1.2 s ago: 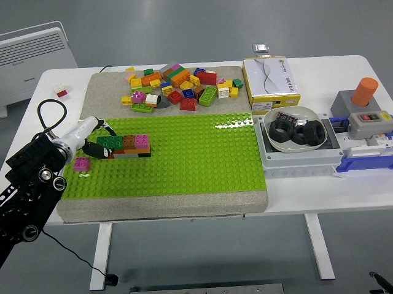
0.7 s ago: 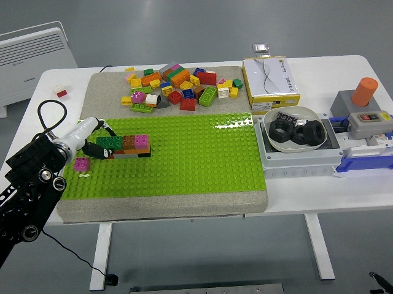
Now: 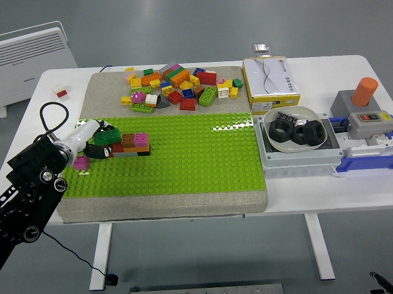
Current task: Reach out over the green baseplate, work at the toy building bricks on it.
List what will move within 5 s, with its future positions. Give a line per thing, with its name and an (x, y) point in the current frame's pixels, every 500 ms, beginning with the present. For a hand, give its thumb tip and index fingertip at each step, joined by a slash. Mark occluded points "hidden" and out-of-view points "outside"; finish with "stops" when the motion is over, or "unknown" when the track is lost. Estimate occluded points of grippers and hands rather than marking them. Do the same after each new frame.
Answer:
left robot hand: (111, 148)/(114, 128) (113, 151)/(115, 130) (115, 153)/(116, 127) (112, 155)/(112, 123) (119, 145)/(110, 120) (133, 130)/(115, 123) (131, 134)/(112, 129) (131, 136)/(112, 133) (132, 140)/(114, 136) stops

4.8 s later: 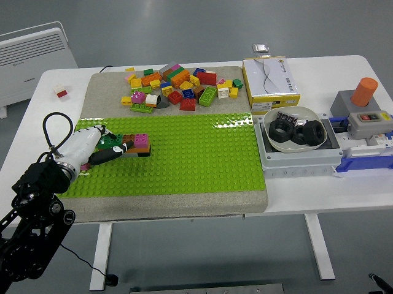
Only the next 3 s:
left robot hand: (133, 143)/(115, 138) (132, 143)/(115, 138) (133, 132)/(116, 126) (119, 127)/(103, 108) (126, 113)/(108, 72) (125, 109)/(90, 57) (134, 118)/(95, 59)
right robot hand: (371, 293)/(369, 274) (370, 293)/(368, 276) (370, 293)/(368, 277) (369, 293)/(366, 280) (366, 293)/(363, 283) stops

